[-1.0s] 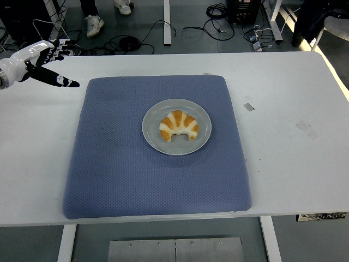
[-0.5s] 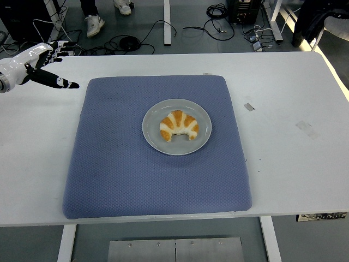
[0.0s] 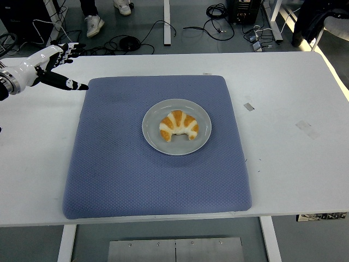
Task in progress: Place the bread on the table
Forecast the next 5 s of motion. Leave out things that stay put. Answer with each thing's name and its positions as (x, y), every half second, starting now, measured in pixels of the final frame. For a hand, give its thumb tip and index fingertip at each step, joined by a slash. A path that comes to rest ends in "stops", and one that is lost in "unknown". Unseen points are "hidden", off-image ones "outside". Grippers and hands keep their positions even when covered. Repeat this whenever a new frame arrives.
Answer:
white and black robot hand: (88, 88)/(85, 45) (92, 88)/(89, 44) (93, 86)/(90, 43) (111, 90)/(111, 46) (135, 88)/(134, 41) (159, 94)/(168, 50) (170, 106)/(184, 64) (168, 119)/(184, 80) (172, 129)/(190, 90) (172, 134)/(191, 96) (173, 137)/(190, 100)

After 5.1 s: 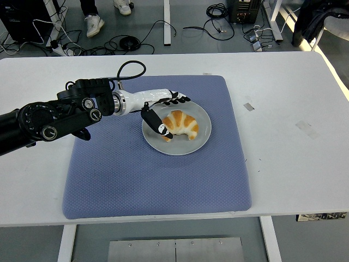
golden striped croissant: (179, 125) (179, 125) (179, 125) (178, 127) (174, 127) (169, 118) (142, 101) (110, 103) (101, 114) stops
white and black robot hand: (173, 138)/(190, 100) (177, 135)/(194, 105) (175, 136)/(191, 109) (174, 133)/(188, 114) (172, 130)/(185, 115) (167, 120)/(179, 107) (141, 102)/(152, 88) (108, 104)/(118, 90) (99, 115)/(109, 98) (98, 116)/(110, 87) (98, 116)/(111, 75)

